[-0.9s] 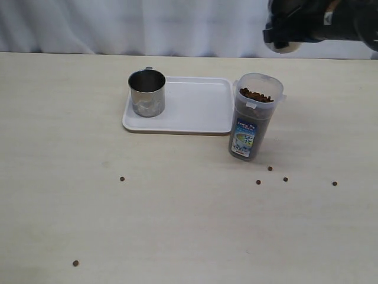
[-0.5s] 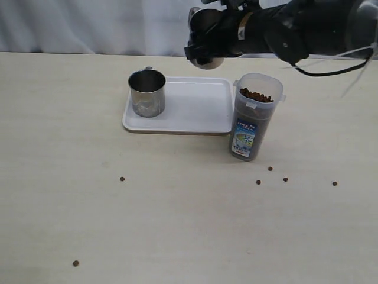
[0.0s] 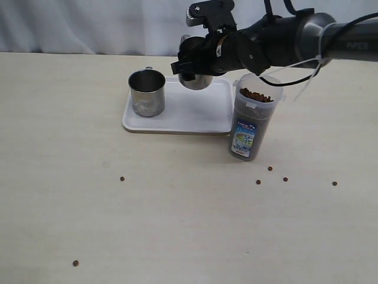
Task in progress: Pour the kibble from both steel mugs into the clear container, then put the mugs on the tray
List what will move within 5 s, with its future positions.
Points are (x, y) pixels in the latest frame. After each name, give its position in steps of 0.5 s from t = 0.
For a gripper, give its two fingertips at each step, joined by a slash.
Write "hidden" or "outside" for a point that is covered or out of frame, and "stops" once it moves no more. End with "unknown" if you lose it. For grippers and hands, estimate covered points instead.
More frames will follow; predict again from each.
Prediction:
steel mug: (196, 63) (193, 69) (196, 78) (197, 83) (198, 88) (199, 91) stops
robot's right gripper: (184, 67)/(210, 59) (182, 72)/(206, 65) (184, 81)/(208, 74) (185, 87)/(209, 80) (186, 89)/(210, 82) (184, 89)/(211, 81) (194, 28)/(220, 20) (302, 76)/(305, 76) (370, 139)/(373, 138) outside outside

